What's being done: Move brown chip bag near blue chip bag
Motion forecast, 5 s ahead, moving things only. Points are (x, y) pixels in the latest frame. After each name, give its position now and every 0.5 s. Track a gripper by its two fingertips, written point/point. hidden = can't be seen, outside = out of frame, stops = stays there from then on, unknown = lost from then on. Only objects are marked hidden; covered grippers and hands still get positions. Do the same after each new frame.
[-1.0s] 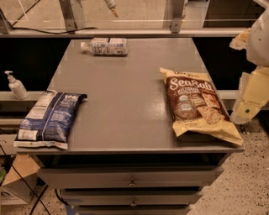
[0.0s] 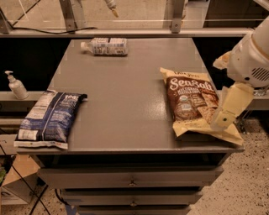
brown chip bag: (197, 105) (197, 105) (196, 103) (194, 100) (188, 97) (175, 92) (165, 93) (150, 94) (127, 96) (114, 99) (109, 100)
robot gripper: (215, 128)/(214, 65) (202, 135)/(208, 81) (199, 132)/(205, 93) (195, 123)/(200, 102) (190, 109)/(192, 103) (176, 96)/(178, 90) (168, 95)/(170, 89) (153, 96)/(154, 90) (127, 99)/(129, 93) (111, 108)/(112, 96) (105, 117)/(107, 88)

